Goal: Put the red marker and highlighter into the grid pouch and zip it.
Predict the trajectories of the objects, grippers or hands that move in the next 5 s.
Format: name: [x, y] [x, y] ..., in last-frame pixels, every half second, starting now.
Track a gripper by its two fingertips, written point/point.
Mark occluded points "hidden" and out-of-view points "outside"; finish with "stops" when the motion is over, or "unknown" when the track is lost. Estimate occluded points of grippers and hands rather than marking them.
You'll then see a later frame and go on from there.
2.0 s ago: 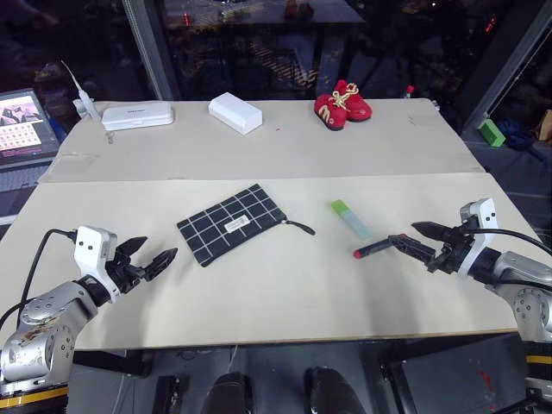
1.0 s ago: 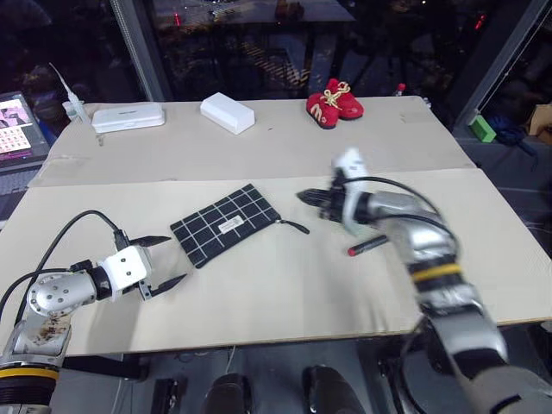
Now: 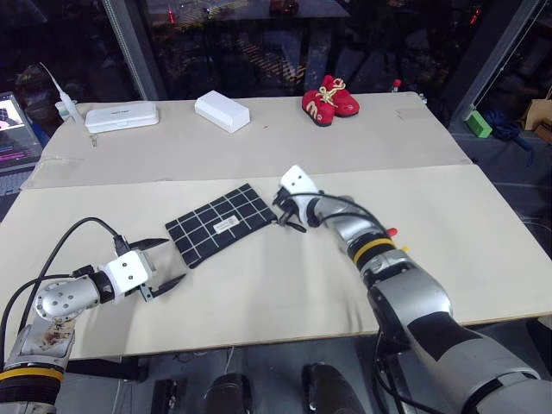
black grid pouch: [221, 225] [214, 228] [225, 227] [227, 226] [227, 226] [232, 221] [240, 213] [243, 212] stops
green highlighter: hidden [334, 215] [341, 217] hidden hidden hidden [346, 217] [346, 217] [344, 217] hidden hidden
left gripper: [170, 240]/[186, 273] [158, 244]/[174, 278] [176, 236]/[190, 272] [200, 227]/[210, 258] [214, 246]/[220, 256] [223, 240]/[224, 244] [227, 223]/[229, 226] [229, 220]/[231, 223] [231, 219]/[233, 223] [233, 217]/[234, 220] [235, 216]/[237, 219]
right gripper: [273, 204]/[275, 208] [256, 211]/[259, 216] [260, 215]/[262, 219] [260, 215]/[262, 219] [261, 214]/[263, 218] [279, 203]/[275, 212] [308, 184]/[294, 201] [313, 197]/[294, 212] [297, 209]/[290, 213] [280, 215]/[277, 218] [258, 224]/[255, 226]

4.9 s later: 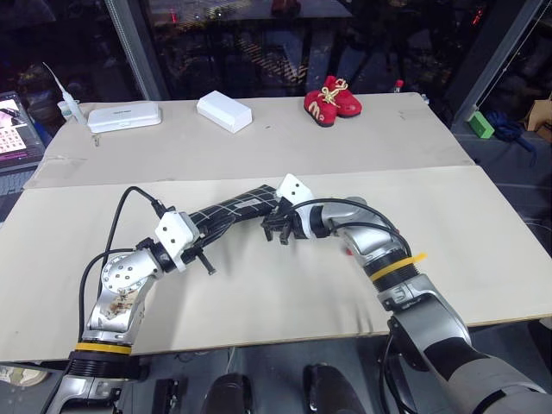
black grid pouch: [243, 208] [250, 212] [253, 213] [254, 214] [255, 215] [255, 216] [256, 216] [255, 216] [257, 216] [255, 216] [252, 216]
red marker with black barrel: [373, 242] [374, 243] [379, 245] [378, 244] [377, 244] [377, 244] [381, 250] [363, 241] [319, 219] [324, 205] [309, 209]
left gripper: [234, 216]/[235, 219] [239, 216]/[241, 219] [241, 216]/[242, 220] [240, 218]/[242, 221] [239, 219]/[241, 222] [239, 220]/[241, 223] [239, 220]/[241, 224] [239, 220]/[241, 223] [241, 220]/[243, 223] [241, 223]/[243, 226] [241, 227]/[242, 230]
right gripper: [263, 223]/[260, 225] [236, 229]/[234, 232] [271, 229]/[261, 246] [309, 230]/[303, 248] [348, 230]/[345, 250] [378, 230]/[377, 252] [377, 243]/[377, 256] [356, 238]/[356, 245] [313, 216]/[313, 223] [321, 203]/[321, 210] [304, 205]/[304, 212]

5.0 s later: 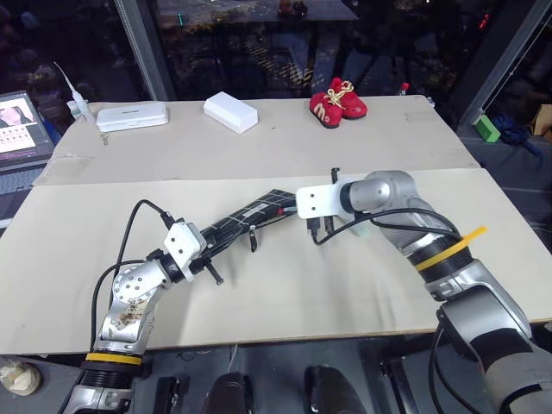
red marker with black barrel: [309, 209] [274, 213] [265, 216] [252, 216] hidden hidden hidden hidden hidden hidden hidden
green highlighter: [348, 218] hidden hidden [348, 217] [349, 217] [350, 218] [354, 215] [346, 218] [319, 219] [312, 214] [298, 213]
right gripper: [304, 205]/[304, 212] [268, 210]/[269, 216] [264, 208]/[266, 222] [262, 199]/[260, 223] [313, 193]/[303, 209] [347, 196]/[333, 207] [353, 203]/[343, 215] [345, 209]/[336, 220] [317, 212]/[314, 226] [307, 207]/[307, 221] [288, 209]/[288, 223]

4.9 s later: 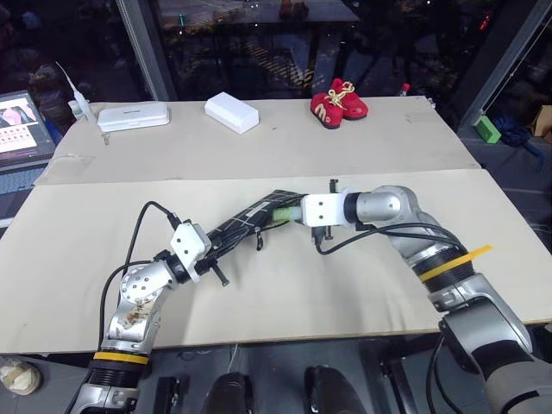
right gripper: [295, 206]/[294, 221] [260, 218]/[261, 232] [271, 229]/[268, 245] [282, 241]/[274, 258] [255, 252]/[246, 268] [271, 258]/[263, 275] [259, 243]/[253, 257] [264, 236]/[261, 245] [277, 232]/[276, 235] [320, 208]/[319, 211] [332, 202]/[332, 206]

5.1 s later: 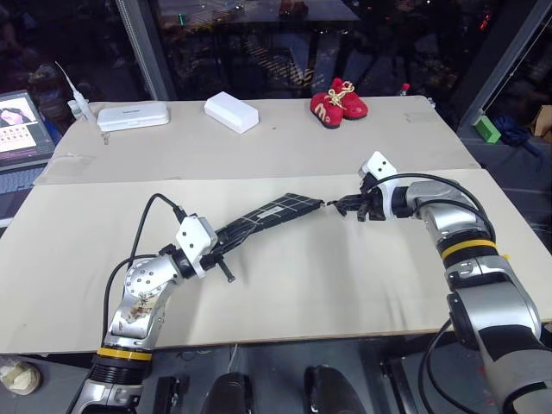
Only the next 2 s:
black grid pouch: [268, 218] [273, 224] [287, 234] [285, 241] [285, 241]
left gripper: [254, 225]/[256, 229] [262, 235]/[263, 239] [273, 247]/[274, 250] [263, 224]/[265, 245] [230, 226]/[245, 252]
right gripper: [334, 202]/[334, 205] [352, 218]/[346, 228] [365, 232]/[355, 248] [380, 231]/[368, 247] [392, 242]/[379, 255]

